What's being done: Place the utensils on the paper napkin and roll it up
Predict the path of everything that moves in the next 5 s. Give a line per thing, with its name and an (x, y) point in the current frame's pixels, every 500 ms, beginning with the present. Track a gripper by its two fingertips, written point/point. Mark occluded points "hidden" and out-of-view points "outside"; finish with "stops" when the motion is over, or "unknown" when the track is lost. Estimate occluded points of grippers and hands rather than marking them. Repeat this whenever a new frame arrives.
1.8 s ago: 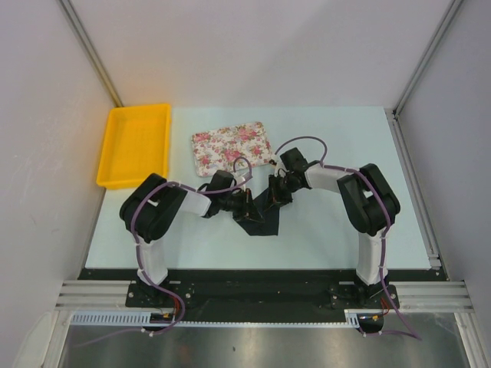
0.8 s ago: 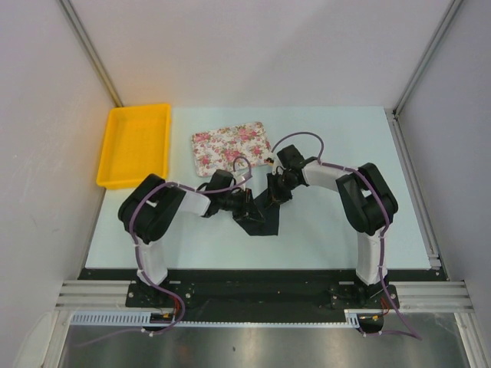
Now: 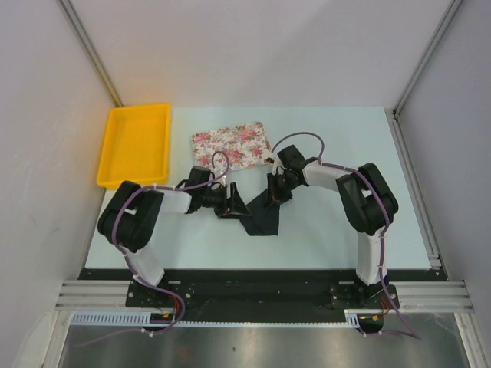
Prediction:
black paper napkin: (262, 214) (263, 214) (263, 214) (266, 213) (268, 213) (269, 213) stops
robot's left gripper: (241, 218)/(250, 214) (253, 211)/(262, 209) (244, 218)/(247, 216) (259, 216)/(259, 216) (265, 223)/(265, 223) (265, 222)/(265, 222) (265, 222)/(265, 222) (266, 222)/(266, 222) (278, 218)/(278, 218) (280, 222)/(280, 222) (280, 222)/(280, 222)

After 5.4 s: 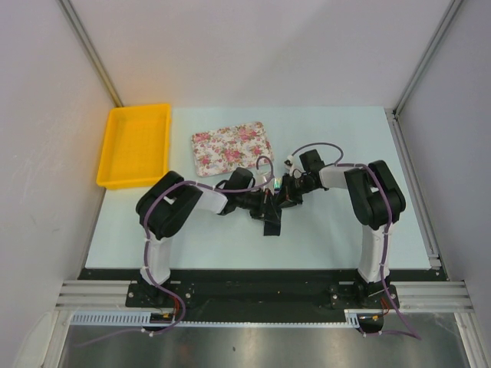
black paper napkin: (272, 212) (274, 212) (275, 212) (275, 212) (275, 213) (276, 214) (277, 214) (277, 214) (278, 214) (278, 206) (276, 188)
iridescent fork: (276, 204) (278, 204) (278, 204) (278, 204) (278, 204) (278, 204) (278, 204) (278, 204) (278, 203) (278, 196) (276, 177)
table knife: (272, 205) (273, 205) (273, 205) (273, 205) (273, 205) (273, 205) (273, 205) (273, 205) (273, 205) (274, 198) (272, 178)
robot's left gripper: (281, 223)/(281, 223) (283, 224)/(283, 224) (283, 224)/(283, 224) (283, 224)/(283, 224) (277, 222)/(281, 221) (278, 221)/(279, 220) (275, 231)/(275, 231) (275, 231)/(275, 231) (275, 230)/(275, 230) (250, 177)/(262, 184) (212, 150)/(231, 166)
robot's right gripper: (273, 208)/(273, 208) (275, 207)/(275, 207) (279, 197)/(283, 198) (281, 206)/(284, 207) (282, 209)/(282, 209) (282, 209)/(282, 209) (282, 209)/(283, 209) (278, 202)/(285, 204) (278, 204)/(278, 204) (279, 196)/(279, 196) (277, 171)/(277, 171)

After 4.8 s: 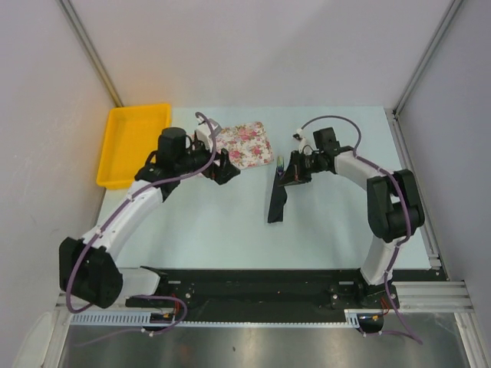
black paper napkin: (278, 197) (274, 178) (272, 192) (269, 204) (267, 207) (268, 208) (259, 199) (259, 199) (255, 200) (256, 203) (256, 182)
iridescent fork: (278, 186) (272, 166) (270, 183) (266, 196) (264, 198) (264, 199) (255, 190) (255, 189) (255, 192) (259, 198) (255, 171)
table knife: (275, 188) (268, 166) (264, 181) (259, 194) (257, 197) (256, 199) (248, 190) (247, 189) (246, 191) (252, 197) (248, 173)
robot's left gripper: (223, 158)/(240, 171) (213, 159)/(229, 179) (237, 178)/(242, 202) (261, 192)/(262, 208) (268, 196)/(267, 206) (267, 201)/(267, 201) (258, 190)/(258, 190) (257, 190)/(257, 190) (258, 194)/(258, 194) (266, 204)/(266, 204) (261, 178)/(261, 178)
robot's right gripper: (279, 184)/(279, 184) (272, 164)/(272, 164) (269, 180)/(269, 180) (263, 193)/(263, 193) (261, 195)/(261, 195) (261, 196)/(261, 195) (269, 214)/(274, 192) (279, 205)/(279, 204) (271, 198)/(271, 198) (257, 208)/(257, 208) (268, 184)/(275, 172)

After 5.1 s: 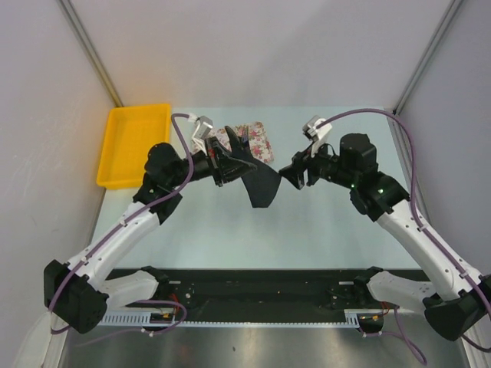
black paper napkin: (255, 175) (253, 165) (251, 161) (249, 163) (247, 166) (250, 165) (252, 159) (252, 156) (247, 154) (220, 145) (166, 129)
iridescent fork: (253, 163) (249, 152) (249, 148) (250, 151) (252, 157) (253, 156) (255, 148) (255, 144) (250, 142) (223, 134) (169, 120)
table knife: (246, 166) (242, 156) (242, 152) (243, 155) (243, 159) (245, 158) (247, 149) (248, 145) (244, 143) (218, 135) (165, 120)
robot's left gripper: (256, 165)/(256, 165) (250, 152)/(250, 152) (253, 149)/(253, 149) (256, 154)/(256, 154) (257, 160)/(257, 160) (256, 155)/(257, 164) (249, 153)/(253, 163) (254, 160)/(255, 164) (253, 160)/(253, 160) (227, 151)/(227, 151) (165, 132)/(165, 132)
robot's right gripper: (279, 172)/(291, 160) (272, 166)/(283, 155) (252, 176)/(261, 163) (251, 181)/(256, 169) (250, 185)/(251, 181) (251, 182)/(251, 182) (253, 176)/(253, 176) (251, 172)/(251, 172) (251, 172)/(251, 172) (252, 170)/(263, 157) (253, 171)/(265, 160)

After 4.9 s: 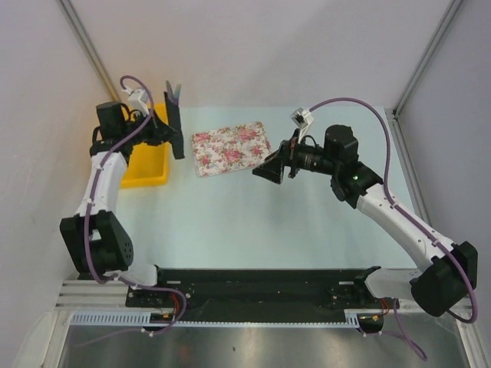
black paper napkin: (175, 128) (150, 134) (149, 146) (156, 153) (158, 155) stops
iridescent fork: (178, 118) (153, 126) (152, 139) (159, 147) (160, 150) stops
table knife: (174, 119) (149, 126) (148, 139) (155, 147) (157, 150) (159, 152) stops
robot's left gripper: (177, 132)/(177, 132) (147, 138)/(147, 138) (152, 151)/(152, 151) (158, 156)/(158, 156) (161, 158)/(162, 158) (161, 159)/(165, 156) (151, 160)/(160, 157) (152, 159)/(155, 158) (159, 161)/(161, 161) (143, 153)/(156, 149) (139, 98)/(167, 101)
robot's right gripper: (253, 170)/(265, 159) (251, 174)/(262, 164) (249, 176)/(261, 167) (249, 177)/(261, 168) (249, 177)/(261, 169) (249, 177)/(261, 169) (249, 177)/(261, 168) (250, 177)/(261, 168) (250, 177)/(261, 168) (255, 171)/(267, 162) (295, 151)/(313, 143)

